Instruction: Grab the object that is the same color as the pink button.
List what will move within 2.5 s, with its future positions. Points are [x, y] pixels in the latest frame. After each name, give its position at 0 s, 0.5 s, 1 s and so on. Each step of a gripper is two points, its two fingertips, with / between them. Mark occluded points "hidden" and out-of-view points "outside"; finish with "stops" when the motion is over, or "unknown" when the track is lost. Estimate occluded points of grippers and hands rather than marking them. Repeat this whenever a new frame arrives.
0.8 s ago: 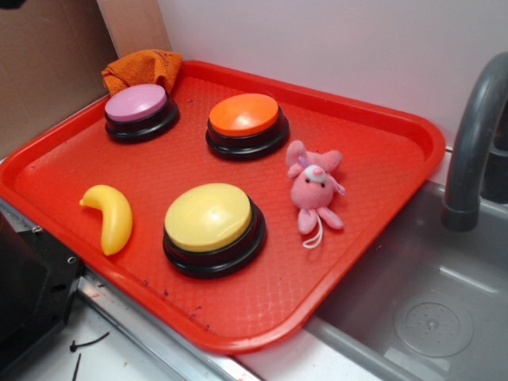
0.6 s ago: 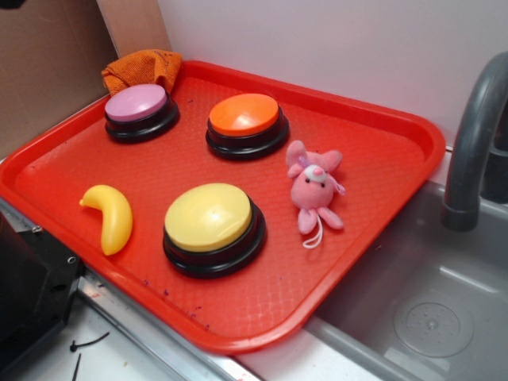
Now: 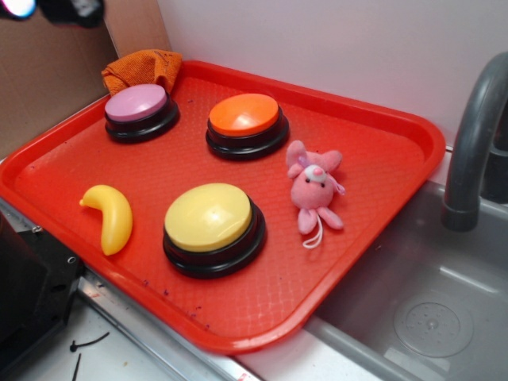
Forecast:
pink plush bunny: [314, 186] [314, 186] [314, 186] [324, 183] [305, 172] [238, 96]
robot's right gripper: [36, 19]/[91, 23] [159, 75]/[229, 58] [262, 150]/[329, 131] [302, 183]/[366, 170] [308, 180]/[350, 174] [253, 108]/[289, 111]

